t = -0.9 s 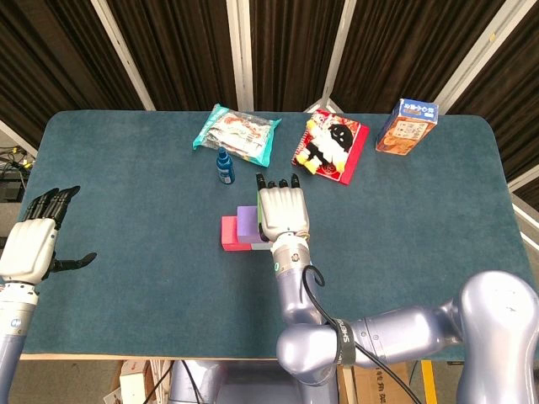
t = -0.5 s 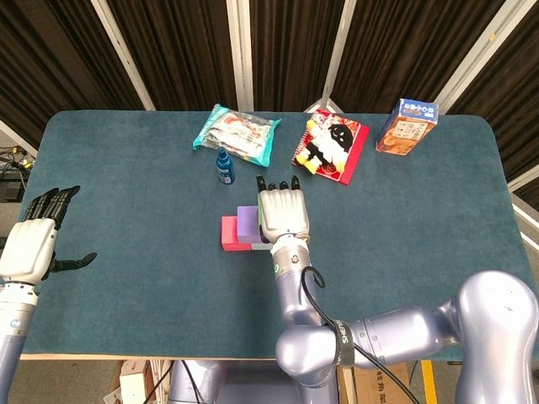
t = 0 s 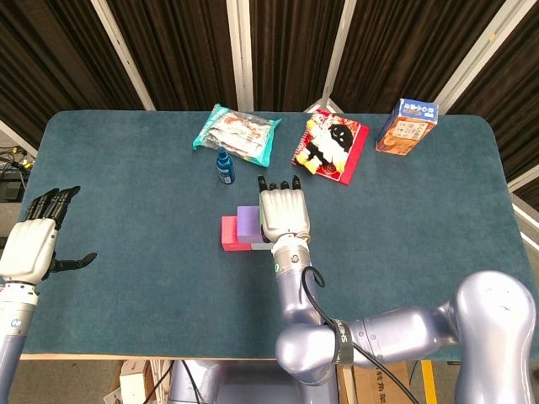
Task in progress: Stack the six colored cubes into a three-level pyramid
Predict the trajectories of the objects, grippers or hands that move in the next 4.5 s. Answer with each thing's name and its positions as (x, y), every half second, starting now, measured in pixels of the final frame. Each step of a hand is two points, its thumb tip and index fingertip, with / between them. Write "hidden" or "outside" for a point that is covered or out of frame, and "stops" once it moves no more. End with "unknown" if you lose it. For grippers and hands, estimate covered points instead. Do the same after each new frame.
left robot hand: (96, 254)/(79, 187) (96, 254)/(79, 187) (96, 254)/(79, 187) (96, 254)/(79, 187) (95, 254)/(78, 187) (94, 253)/(77, 186) (94, 253)/(77, 186) (91, 251)/(72, 184) (84, 253)/(63, 187) (72, 270)/(52, 206)
right robot hand: (263, 226)/(260, 177) (265, 226)/(264, 177) (266, 227)/(264, 178) (266, 228)/(264, 180) (263, 230)/(259, 181) (260, 230)/(257, 182) (260, 232)/(255, 184) (271, 232)/(266, 179) (331, 224)/(336, 166) (385, 252)/(395, 199)

